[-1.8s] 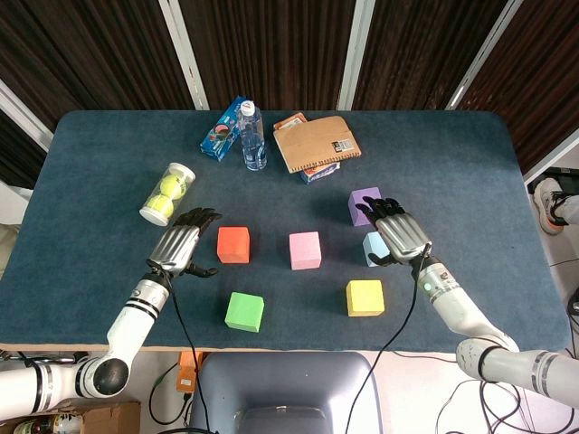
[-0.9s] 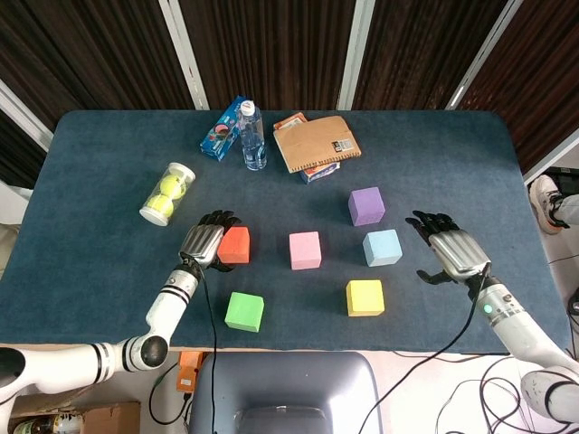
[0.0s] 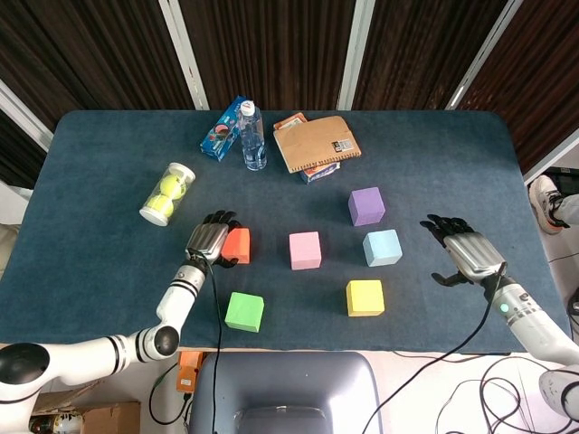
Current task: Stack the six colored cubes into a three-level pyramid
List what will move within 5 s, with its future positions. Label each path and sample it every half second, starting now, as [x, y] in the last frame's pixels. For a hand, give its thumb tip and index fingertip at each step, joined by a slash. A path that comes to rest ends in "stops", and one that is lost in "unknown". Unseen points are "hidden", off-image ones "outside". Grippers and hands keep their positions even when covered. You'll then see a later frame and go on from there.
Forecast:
orange cube: [234, 246] [249, 249] [260, 249] stops
left robot hand: [238, 259]/[242, 225] [252, 263]/[252, 229] [263, 264]/[264, 229] [266, 266]/[270, 231] [264, 267]/[267, 232] [260, 269]/[266, 226] [260, 274]/[269, 224] [269, 269]/[272, 220] [276, 265]/[274, 216] stops

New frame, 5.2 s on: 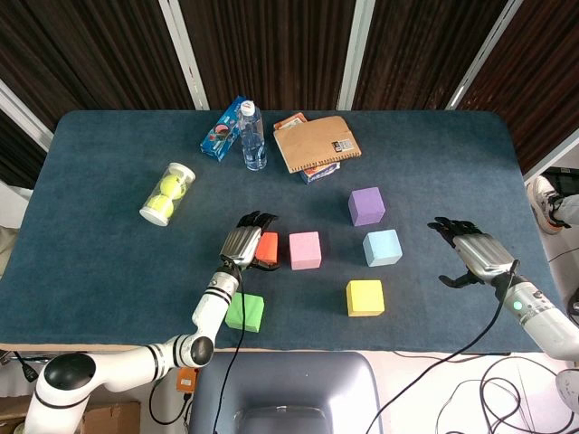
pink cube: [305, 250] [305, 250] [305, 250] [305, 250] [305, 250] [305, 250] [304, 249] [303, 247] [295, 250] stops
left robot hand: [280, 266]/[279, 217] [283, 264]/[280, 215] [263, 276]/[263, 222] [203, 287]/[209, 222] [114, 314]/[114, 250] [87, 325]/[84, 262] [85, 324]/[83, 262] [82, 325]/[79, 262] [80, 325]/[76, 262] stops
right robot hand: [439, 277]/[427, 224] [441, 277]/[429, 224] [425, 278]/[413, 225] [389, 276]/[377, 223] [339, 268]/[327, 219] [316, 263]/[305, 218] [309, 263]/[303, 228] [306, 259]/[304, 226] [298, 263]/[295, 231] stops

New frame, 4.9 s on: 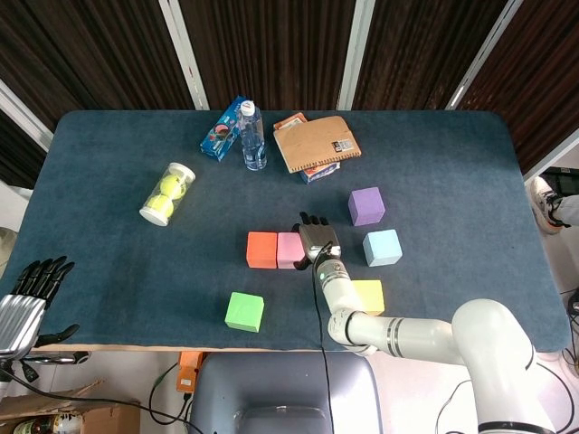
light blue cube: [382, 248] [382, 248] [382, 248] [382, 248] [382, 248] [382, 248] [382, 248] [381, 249] [368, 243] [353, 244] [363, 250]
purple cube: [366, 206] [366, 206] [366, 206] [366, 206] [366, 206] [366, 206] [366, 206] [366, 206] [360, 205] [353, 205] [360, 207]
right robot hand: [294, 263]/[292, 231] [291, 262]/[289, 231] [291, 263]/[289, 231] [307, 261]/[303, 219] [342, 263]/[335, 215] [383, 267]/[374, 220] [388, 266]/[379, 227] [385, 262]/[380, 230] [371, 258]/[369, 224] [356, 259]/[355, 225] [366, 264]/[365, 230]

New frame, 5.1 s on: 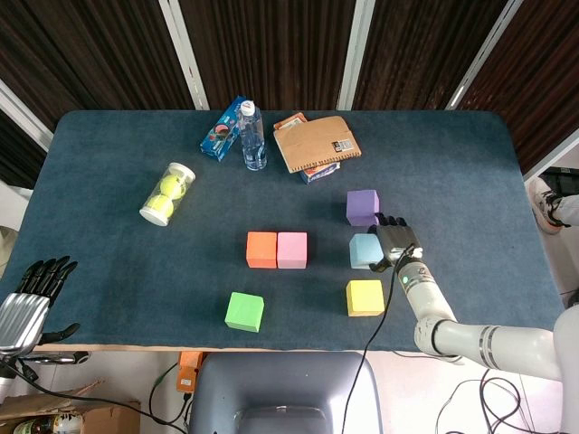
light blue cube: [366, 251] [369, 254] [354, 257] [340, 252] [333, 250] [327, 249] [325, 249] [324, 250] [322, 251] [319, 251] [317, 251]
left robot hand: [80, 324]/[77, 262] [79, 324]/[76, 262] [77, 324]/[74, 261] [76, 323]/[72, 261] [74, 323]/[70, 261] [73, 324]/[68, 261] [71, 324]/[67, 261] [71, 324]/[66, 261] stops
right robot hand: [369, 265]/[368, 231] [373, 269]/[371, 235] [357, 271]/[354, 237] [343, 265]/[342, 232] [335, 263]/[334, 230] [329, 262]/[328, 230] [325, 263]/[324, 230] [324, 263]/[324, 231] [321, 265]/[321, 232] [318, 265]/[318, 232] [316, 264]/[316, 232]

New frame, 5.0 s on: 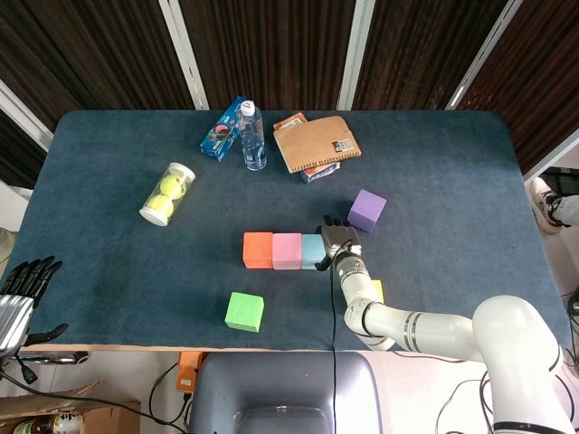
right robot hand: [316, 264]/[316, 232] [315, 265]/[314, 222] [317, 266]/[314, 223] [337, 263]/[332, 217] [356, 269]/[346, 238] [349, 271]/[337, 248] [340, 269]/[329, 246] [344, 272]/[333, 241] [350, 272]/[337, 248] [349, 275]/[334, 254] [344, 278]/[329, 258]

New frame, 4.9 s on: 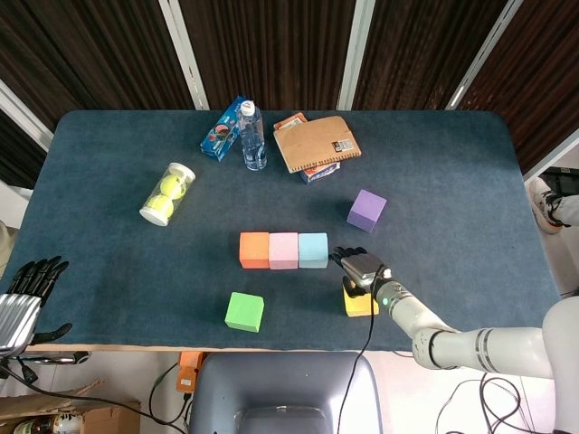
green cube: [244, 312] [244, 312] [244, 312] [244, 312] [244, 312] [244, 312] [244, 312] [244, 312] [241, 308] [245, 276] [263, 251]
left robot hand: [71, 325]/[69, 262] [71, 325]/[68, 262] [72, 323]/[67, 261] [111, 354]/[123, 291] [182, 368]/[206, 310] [220, 352]/[243, 297] [236, 340]/[255, 290] [245, 331]/[258, 289] [242, 324]/[248, 288] [248, 293]/[250, 256] [268, 266]/[266, 229]
right robot hand: [344, 278]/[329, 258] [342, 279]/[327, 258] [351, 287]/[335, 256] [387, 283]/[372, 240] [448, 277]/[438, 228] [455, 263]/[445, 215] [457, 264]/[447, 217] [460, 266]/[449, 220] [464, 269]/[453, 223] [463, 266]/[453, 220] [458, 260]/[447, 215]

